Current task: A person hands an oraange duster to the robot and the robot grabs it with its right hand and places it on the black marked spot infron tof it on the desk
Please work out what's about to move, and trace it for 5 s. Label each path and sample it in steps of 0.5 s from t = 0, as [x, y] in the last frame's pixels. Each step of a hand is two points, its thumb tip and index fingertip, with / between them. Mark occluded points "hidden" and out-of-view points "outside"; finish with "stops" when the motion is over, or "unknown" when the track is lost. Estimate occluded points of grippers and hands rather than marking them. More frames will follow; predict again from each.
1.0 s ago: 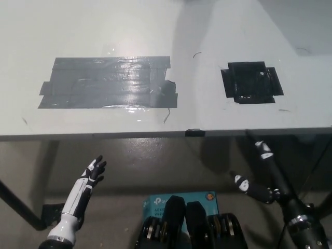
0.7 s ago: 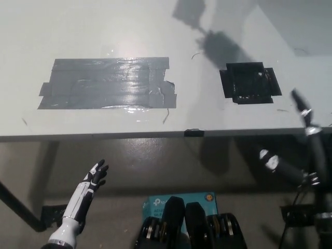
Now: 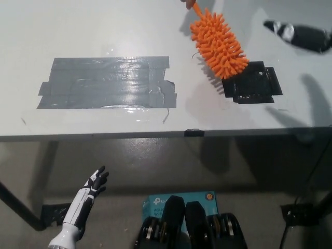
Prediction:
orange duster: [217, 41] [220, 40] [220, 39] [215, 49] [224, 32] [257, 11] [286, 17] [276, 55] [264, 75] [263, 80] [265, 80]
left robot hand: [102, 176]/[104, 167] [102, 173]/[105, 164] [103, 169]/[106, 159] [104, 164]/[107, 154] [106, 161]/[110, 150] [106, 162]/[109, 151] [105, 160]/[109, 150] [105, 158]/[109, 148] [106, 157]/[110, 146] stops
right robot hand: [264, 23]/[330, 0] [225, 21]/[254, 0] [202, 62]/[220, 30] [199, 75]/[215, 47] [213, 50]/[227, 30] [244, 14]/[263, 4] [276, 18]/[292, 14] [267, 65]/[280, 49] [253, 87]/[264, 57] [243, 83]/[255, 37] [243, 69]/[258, 7]
human hand: [189, 7]/[183, 1] [192, 5]/[193, 0] [193, 3]/[193, 0] [194, 13]/[188, 6] outside outside outside outside outside outside outside

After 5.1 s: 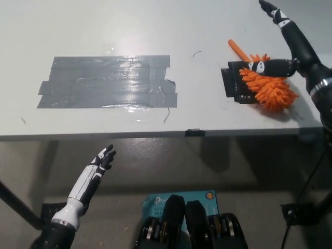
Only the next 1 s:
left robot hand: [108, 156]/[112, 145] [110, 163]/[114, 153] [117, 177]/[120, 167]
right robot hand: [244, 66]/[260, 1] [253, 150]/[267, 83] [242, 197]/[254, 154]

